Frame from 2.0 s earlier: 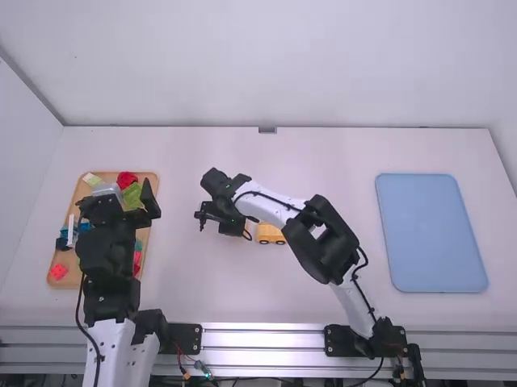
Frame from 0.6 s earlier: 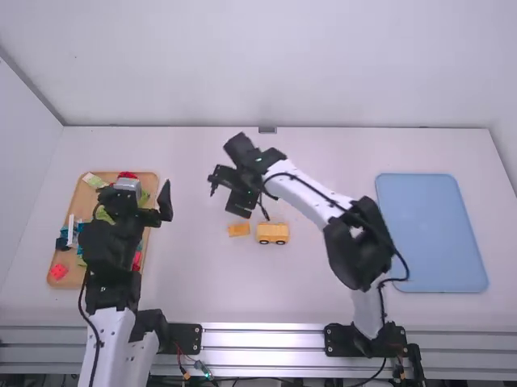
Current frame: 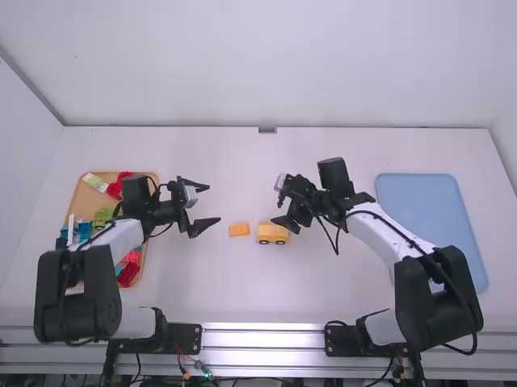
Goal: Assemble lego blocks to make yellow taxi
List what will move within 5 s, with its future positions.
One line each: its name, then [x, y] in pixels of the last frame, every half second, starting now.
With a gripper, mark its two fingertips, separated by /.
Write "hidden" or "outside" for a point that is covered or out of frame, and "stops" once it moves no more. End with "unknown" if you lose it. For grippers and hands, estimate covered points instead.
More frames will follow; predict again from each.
small yellow lego brick: [239, 230] [239, 230] [239, 230] [239, 230] [239, 230] [243, 228] [247, 227] [251, 226] [257, 226] [261, 227] [265, 228]
robot's left gripper: [209, 186]/[219, 217] [236, 210]/[238, 239] [237, 220]/[239, 240] [237, 222]/[239, 239] [239, 222]/[241, 238] [240, 226]/[241, 234] [237, 224]/[238, 232] [253, 222]/[253, 231] [258, 222]/[258, 231] [264, 226]/[264, 234] [265, 224]/[265, 232]
robot's right gripper: [271, 219]/[281, 188] [287, 234]/[294, 203] [287, 237]/[294, 205] [287, 237]/[294, 205] [287, 237]/[294, 205] [287, 238]/[294, 206] [282, 245]/[287, 215] [271, 252]/[273, 221] [270, 244]/[271, 221] [271, 240]/[272, 225] [270, 242]/[271, 225]

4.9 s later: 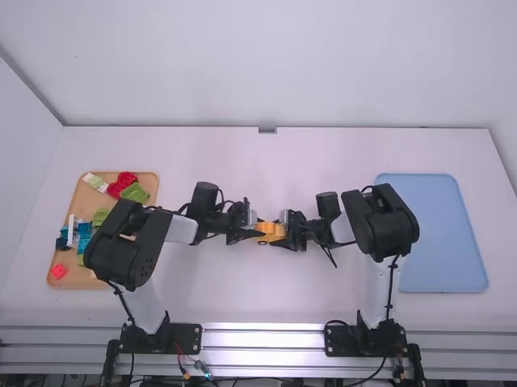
small yellow lego brick: [265, 228] [267, 229] [269, 230] [271, 231] [274, 231] [275, 231] [275, 231] [273, 231] [271, 231] [276, 218] [289, 201]
yellow wheeled lego car base: [271, 233] [271, 233] [272, 234] [273, 234] [274, 235] [275, 235] [274, 235] [273, 235] [271, 236] [276, 224] [289, 207]
robot's left gripper: [264, 223]/[265, 232] [266, 225]/[266, 233] [268, 226]/[269, 234] [271, 227]/[271, 235] [272, 228]/[272, 236] [274, 228]/[275, 236] [274, 227]/[275, 235] [275, 229]/[275, 237] [265, 223]/[267, 237] [239, 194]/[248, 224] [166, 178]/[196, 175]
robot's right gripper: [271, 241]/[272, 225] [270, 242]/[271, 226] [270, 243]/[271, 227] [270, 243]/[271, 227] [271, 243]/[272, 227] [272, 243]/[273, 226] [272, 242]/[273, 226] [271, 244]/[271, 227] [270, 244]/[270, 228] [270, 244]/[270, 228] [282, 216]/[289, 203]

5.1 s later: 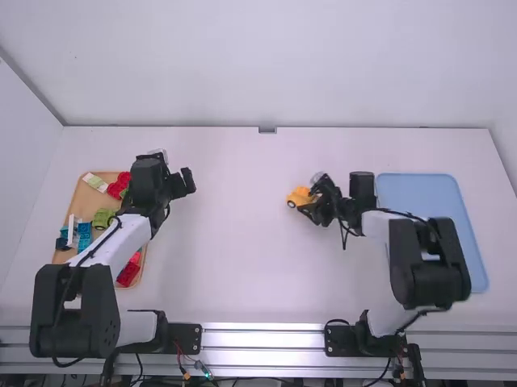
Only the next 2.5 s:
small yellow lego brick: [303, 192] [415, 196] hidden hidden hidden hidden
yellow wheeled lego car base: [302, 198] [416, 202] [415, 228] hidden hidden hidden
robot's left gripper: [162, 179]/[192, 173] [150, 179]/[179, 165] [152, 176]/[184, 168] [149, 165]/[185, 160] [130, 167]/[167, 164] [143, 195]/[168, 196]
robot's right gripper: [294, 209]/[303, 198] [402, 203]/[421, 207] [405, 220]/[431, 230] [396, 201]/[433, 211] [377, 179]/[416, 184] [370, 196]/[397, 197]

